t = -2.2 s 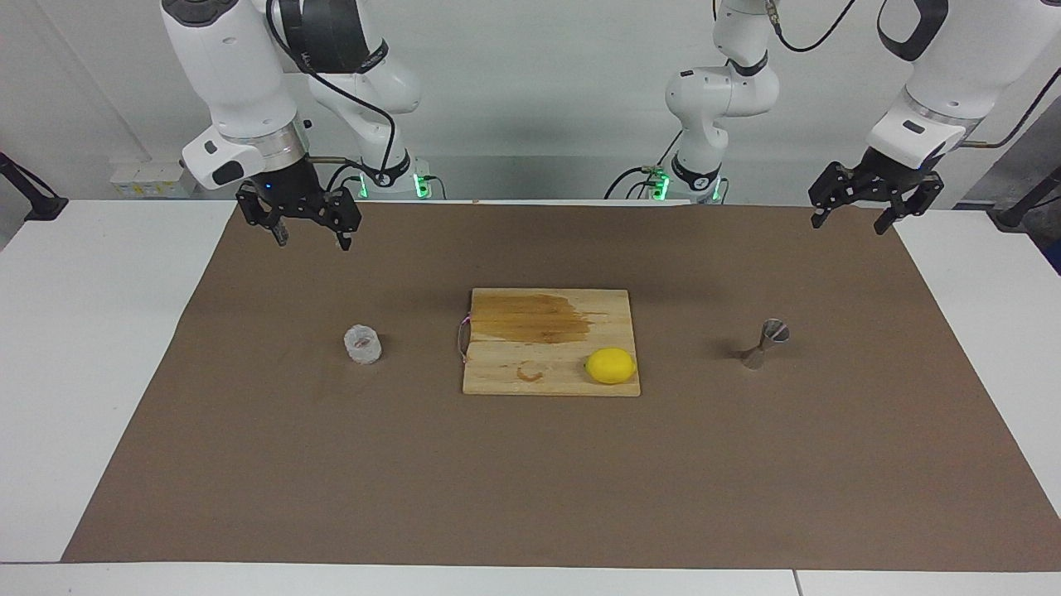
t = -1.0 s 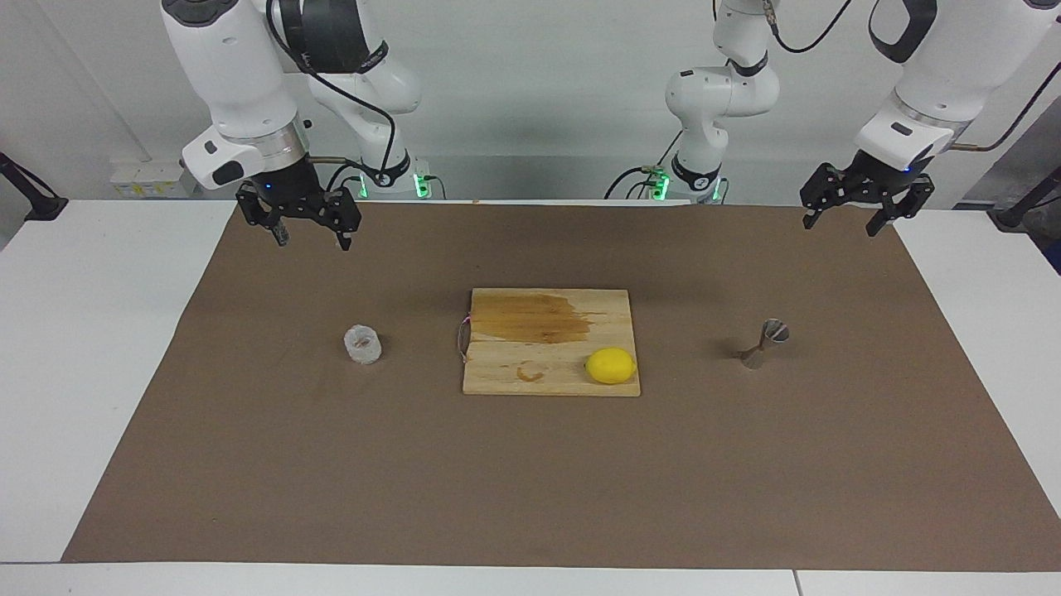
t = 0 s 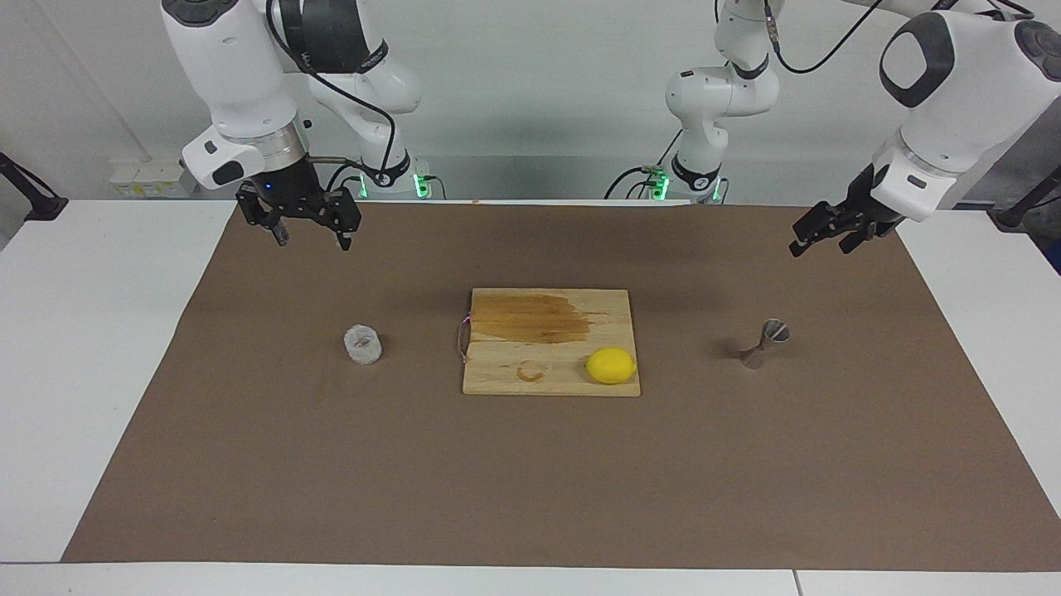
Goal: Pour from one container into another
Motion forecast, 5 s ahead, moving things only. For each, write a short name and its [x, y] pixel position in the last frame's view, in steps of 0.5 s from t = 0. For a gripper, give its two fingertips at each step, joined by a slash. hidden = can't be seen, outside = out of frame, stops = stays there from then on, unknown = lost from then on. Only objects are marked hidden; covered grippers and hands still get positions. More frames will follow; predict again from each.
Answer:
robot's left gripper: [797, 251]/[844, 248] [810, 265]/[834, 250] [825, 293]/[827, 262] [846, 323]/[830, 286] [831, 343]/[812, 302] [812, 347]/[793, 306] [801, 351]/[783, 310] [792, 354]/[773, 314] [785, 357]/[765, 317] stops

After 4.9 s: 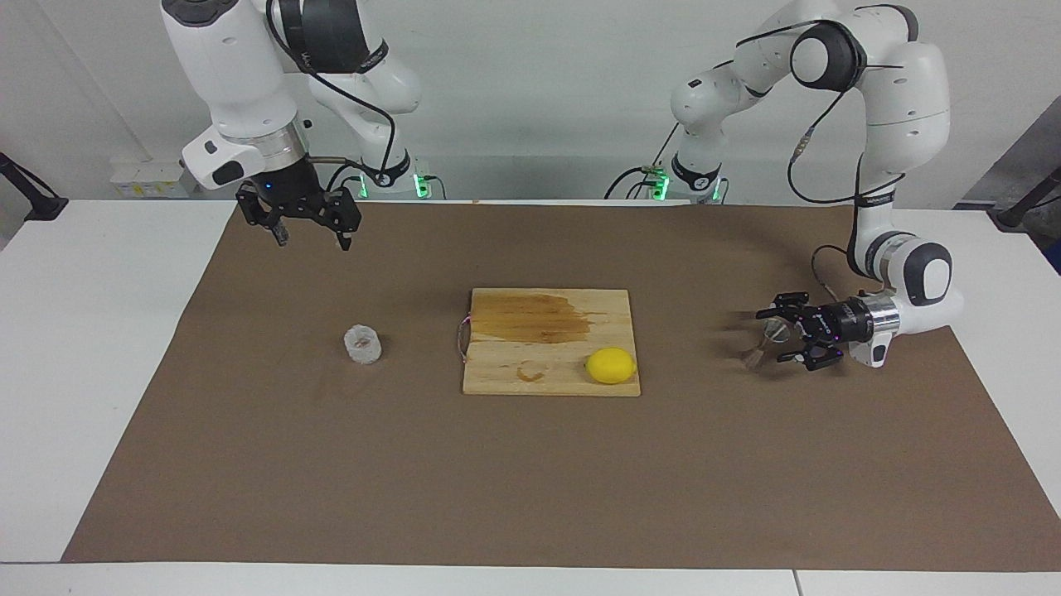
metal jigger: [764, 343] [764, 343] [763, 343] [763, 344] [759, 343] [737, 341] [683, 335] [608, 315] [567, 302] [554, 300] [549, 302]
robot's left gripper: [780, 358]/[760, 318] [775, 355]/[757, 321] [768, 349]/[758, 330] [771, 351]/[760, 333] [765, 354]/[754, 334] [745, 350]/[734, 329] [672, 344]/[663, 322] [604, 318]/[596, 297] [561, 305]/[553, 287] [554, 306]/[545, 289] [548, 308]/[539, 292]

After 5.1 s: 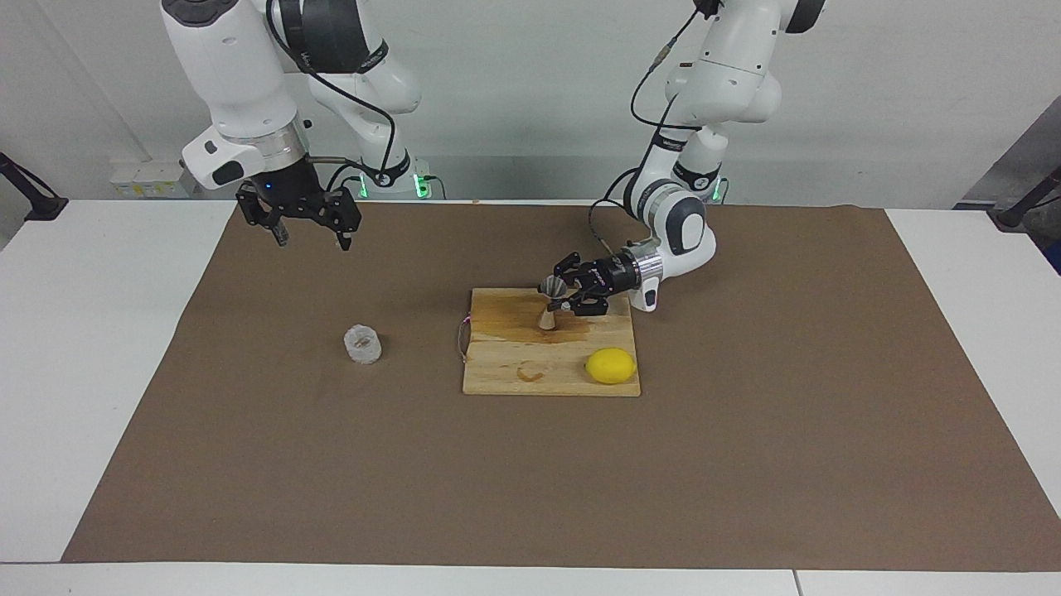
robot's left gripper: [548, 310]/[539, 293] [542, 310]/[533, 294] [541, 311]/[532, 295] [540, 313]/[532, 297] [545, 318]/[531, 291] [552, 325]/[532, 289] [553, 325]/[533, 291] [547, 315]/[527, 280] [557, 311]/[533, 274] [579, 318]/[558, 278] [606, 327]/[589, 287]

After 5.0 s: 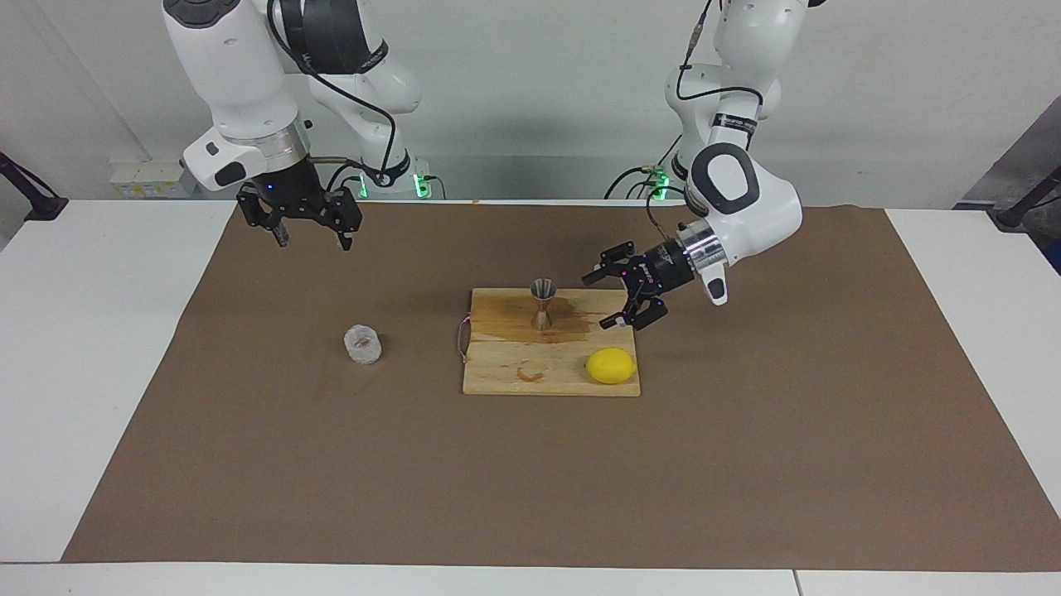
small clear cup: [361, 344] [361, 344] [361, 344] [361, 344] [361, 344] [361, 344] [361, 344] [362, 344] [376, 343] [409, 338] [455, 331]
robot's left gripper: [608, 328]/[591, 288] [656, 328]/[649, 289] [703, 318]/[709, 282] [728, 318]/[752, 289] [775, 304]/[815, 293] [817, 274]/[869, 273] [808, 265]/[867, 265] [819, 254]/[876, 254] [822, 251]/[878, 251] stops
robot's right gripper: [287, 245]/[346, 247] [297, 289]/[353, 268] [315, 342]/[348, 302] [332, 360]/[351, 318] [339, 356]/[353, 315] [356, 365]/[368, 325] [360, 367]/[372, 328] [364, 363]/[371, 341] [371, 362]/[377, 340] [408, 358]/[414, 336] [455, 352]/[463, 329]

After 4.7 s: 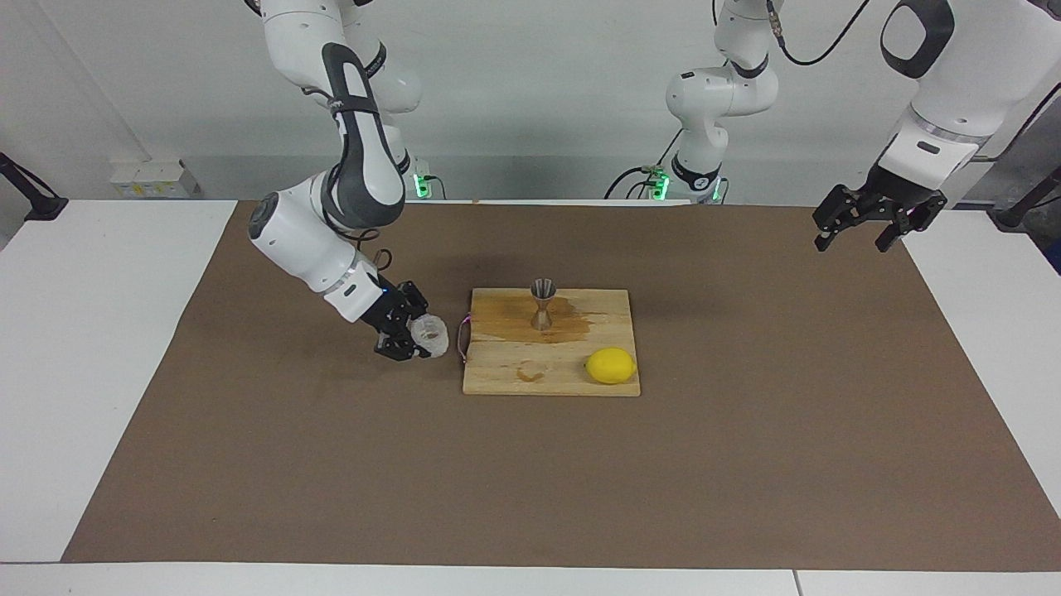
small clear cup: [428, 336] [479, 326] [514, 311] [516, 303] [519, 298] [519, 295] [517, 293] [522, 291] [522, 291] [524, 289] [529, 285]
robot's right gripper: [429, 356]/[436, 333] [472, 347]/[480, 325] [503, 332]/[509, 311] [504, 322]/[506, 302] [510, 316]/[509, 297] [515, 310]/[510, 292] [511, 310]/[505, 292] [518, 307]/[509, 290] [520, 306]/[510, 290] [518, 307]/[508, 292] [527, 303]/[515, 288]

